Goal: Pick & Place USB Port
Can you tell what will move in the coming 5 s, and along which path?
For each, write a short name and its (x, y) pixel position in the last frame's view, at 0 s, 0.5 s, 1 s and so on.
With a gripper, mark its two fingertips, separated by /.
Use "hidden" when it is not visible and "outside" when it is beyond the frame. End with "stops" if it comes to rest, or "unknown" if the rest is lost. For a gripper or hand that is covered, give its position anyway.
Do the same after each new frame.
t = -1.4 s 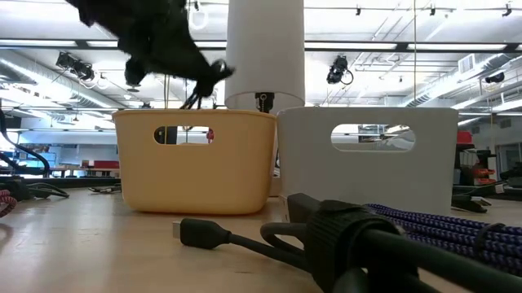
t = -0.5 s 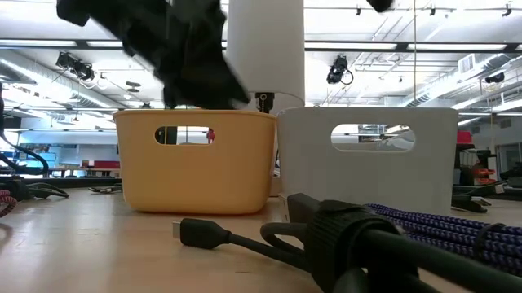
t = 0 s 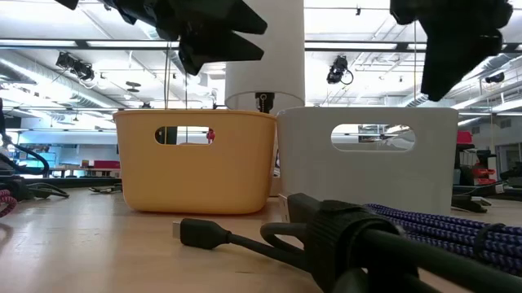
black multi-plug cable: (471, 199) (471, 199) (471, 199) (471, 199) (475, 198) (432, 90) hidden hidden hidden hidden hidden
robot's left gripper: (261, 55)/(263, 31) (261, 55)/(263, 30) (261, 55)/(263, 30) (261, 55)/(263, 31) (260, 55)/(263, 31) (262, 52)/(265, 27) (273, 25)/outside outside outside outside outside
robot's right gripper: (423, 95)/(431, 100) (446, 146)/(454, 148) (441, 185)/(450, 185) (430, 204)/(441, 205) (442, 208)/(443, 209) (403, 96)/(403, 96) outside outside outside outside outside

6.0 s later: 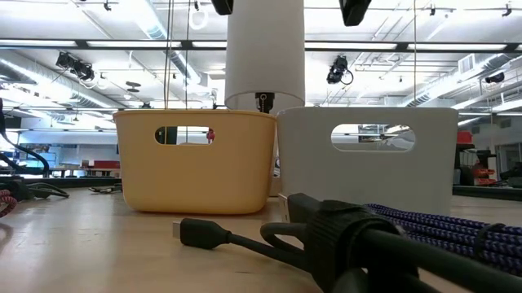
black multi-plug cable: hidden (256, 40) (199, 110) (188, 132) hidden hidden hidden hidden hidden hidden hidden
robot's left gripper: outside (263, 14)/(264, 12) (209, 102)/(209, 101) (200, 119)/(208, 109) (203, 116)/(213, 105) (212, 105)/(221, 92) (216, 101)/(224, 87) stops
robot's right gripper: outside outside outside outside outside (509, 22)/(489, 71) outside outside outside outside outside

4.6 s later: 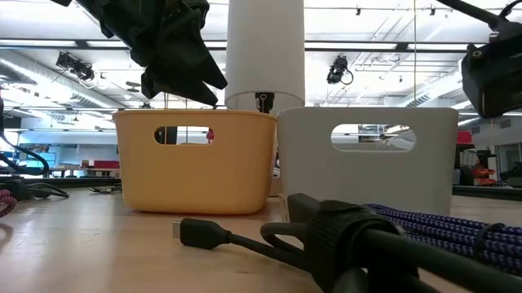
black cable with red strap: hidden hidden hidden hidden hidden hidden hidden (264, 2) (209, 79) hidden hidden
robot's left gripper: (216, 101)/(223, 86) (215, 101)/(223, 86) (217, 99)/(225, 84) (261, 24)/outside outside outside outside outside (206, 84)/(208, 81) (194, 108)/(198, 103) (192, 116)/(204, 100)

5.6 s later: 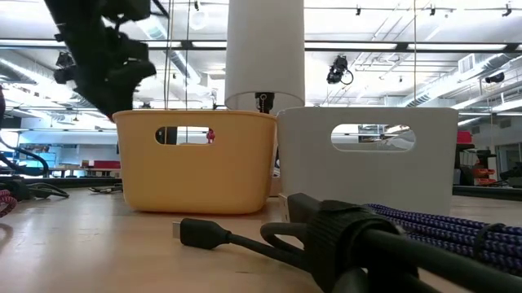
thin black cable with tag: (109, 189) (109, 189) (109, 189) (109, 189) (109, 188) (116, 162) (144, 90) (173, 32) (199, 55) hidden hidden
robot's left gripper: (119, 122)/(130, 123) (125, 136)/(138, 139) (108, 168)/(124, 171) (114, 180)/(130, 180) (119, 187)/(127, 187) (129, 179)/(129, 179) (157, 92)/(158, 91) (170, 16)/(169, 14) (208, 65)/(208, 64) (210, 82)/(211, 77) (208, 92)/(212, 69)

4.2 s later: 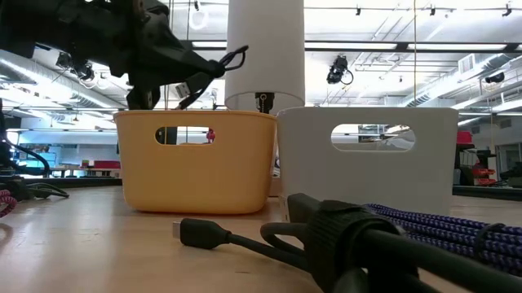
black cable with black strap: (24, 191) (24, 191) (24, 191) (24, 191) (24, 191) (24, 191) (25, 191) (27, 191) (28, 193) (53, 149) (86, 95)
robot's left gripper: (212, 74)/(212, 72) (208, 89)/(211, 73) (208, 88)/(211, 65) (117, 84)/(114, 58) (8, 151)/(16, 142) (14, 162)/(23, 156) (8, 183)/(17, 179) (7, 192)/(15, 188) (0, 196)/(15, 189) (12, 207)/(14, 207) (98, 104)/(98, 103)

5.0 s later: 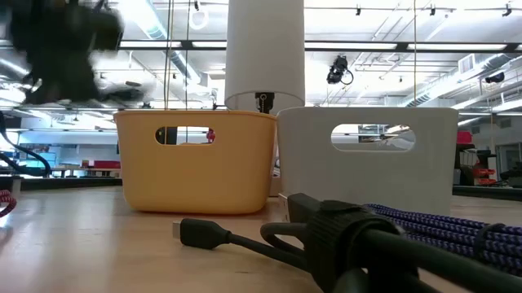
black cable with black strap: (86, 95) (155, 101) (223, 107) (214, 130) hidden hidden hidden hidden hidden hidden hidden
robot's left gripper: (98, 104)/(98, 103) (194, 31)/(194, 29) (233, 105)/(233, 104) (228, 127)/(238, 113) (151, 25)/outside outside outside outside outside outside outside

